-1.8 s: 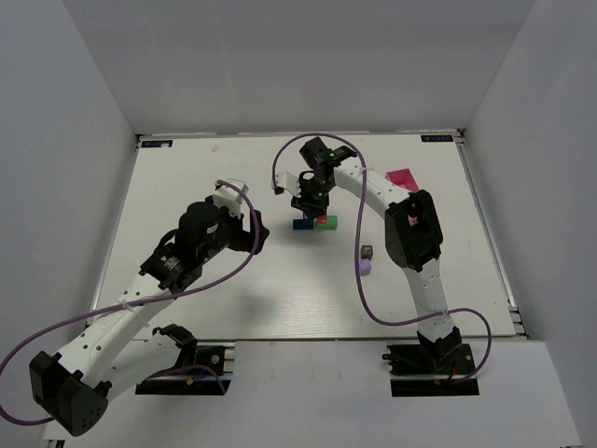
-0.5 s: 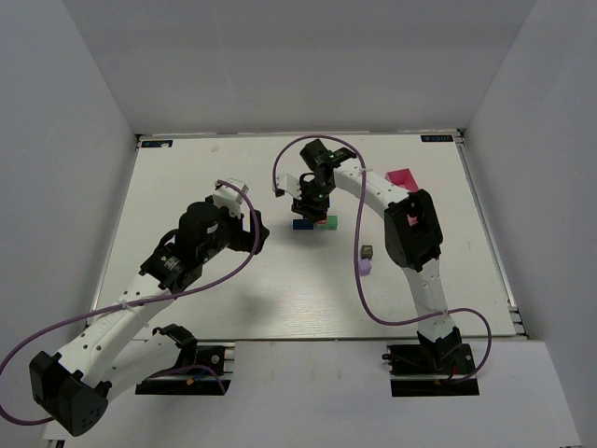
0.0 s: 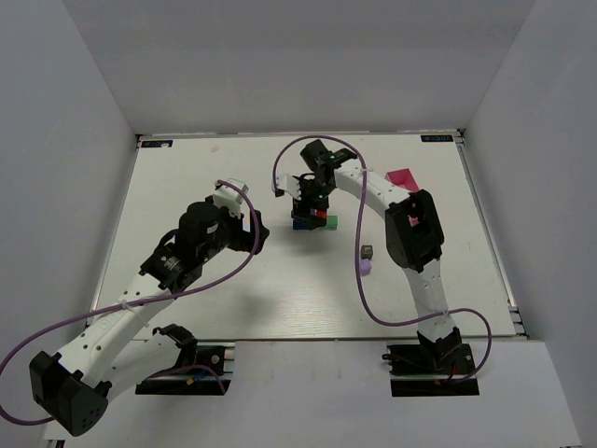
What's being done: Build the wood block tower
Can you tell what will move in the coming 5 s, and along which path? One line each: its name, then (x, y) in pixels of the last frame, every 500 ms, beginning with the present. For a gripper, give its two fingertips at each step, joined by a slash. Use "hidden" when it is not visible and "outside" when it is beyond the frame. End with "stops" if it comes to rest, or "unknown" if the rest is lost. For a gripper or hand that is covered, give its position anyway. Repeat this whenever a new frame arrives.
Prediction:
robot's left gripper: (240, 220)/(268, 230) (241, 219)/(269, 230) (255, 220)/(282, 230) stops
robot's right gripper: (310, 228)/(309, 204) (325, 216)/(330, 185) (359, 248)/(359, 238) (369, 253)/(370, 232) (374, 255)/(375, 230) (372, 253)/(371, 229) (372, 256)/(370, 233) (370, 256)/(369, 235) (366, 262)/(364, 239) stops

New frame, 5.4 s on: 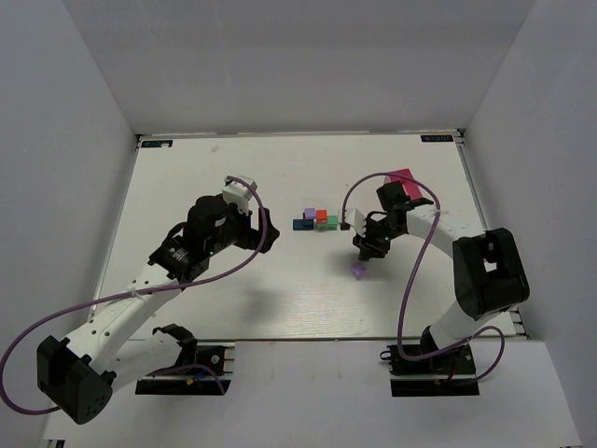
dark olive cube: hidden (355, 209) (339, 207) (321, 205) (316, 207) stops
robot's right gripper: (364, 256)/(364, 247) (359, 225)/(360, 216) (330, 200)/(330, 190) (317, 208)/(316, 200) (316, 211)/(315, 202) (315, 213)/(314, 204) (315, 215)/(314, 206) (315, 215)/(314, 206) (314, 215)/(313, 205) (315, 218)/(314, 202) (315, 224)/(313, 199)

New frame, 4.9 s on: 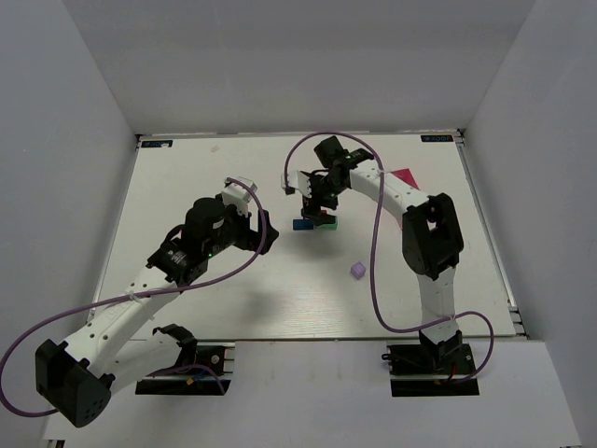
light purple cube: (358, 270) (358, 270) (358, 270) hidden hidden hidden (357, 272) (357, 271) (347, 249) (327, 198) (319, 193)
robot's right gripper: (315, 224)/(313, 199) (325, 222)/(325, 193) (356, 261)/(358, 232) (363, 289)/(355, 266) (362, 283)/(351, 262) (362, 282)/(352, 263) (363, 278)/(354, 261) (361, 273)/(357, 264) (351, 251)/(348, 241) (330, 203)/(331, 193) (321, 194)/(322, 184)

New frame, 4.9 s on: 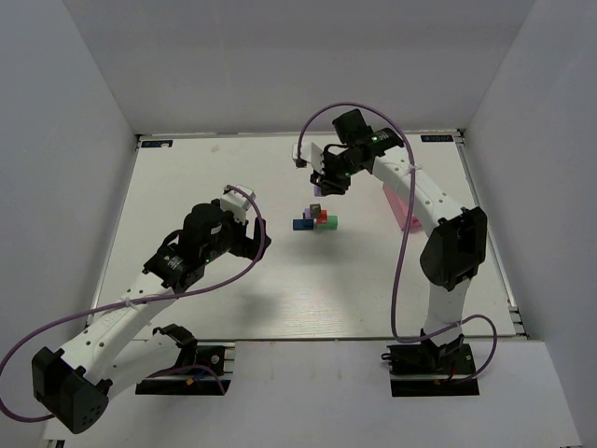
light purple cube: (319, 189) (318, 200) stops
robot's right gripper: (322, 194)/(323, 183) (321, 204)/(321, 194) (319, 205)/(318, 196) (318, 207)/(318, 198) (318, 207)/(318, 198) (317, 206)/(317, 197) (317, 206)/(317, 197) (319, 219)/(318, 195) (326, 215)/(328, 188) (360, 232)/(378, 206) (369, 241)/(394, 218)

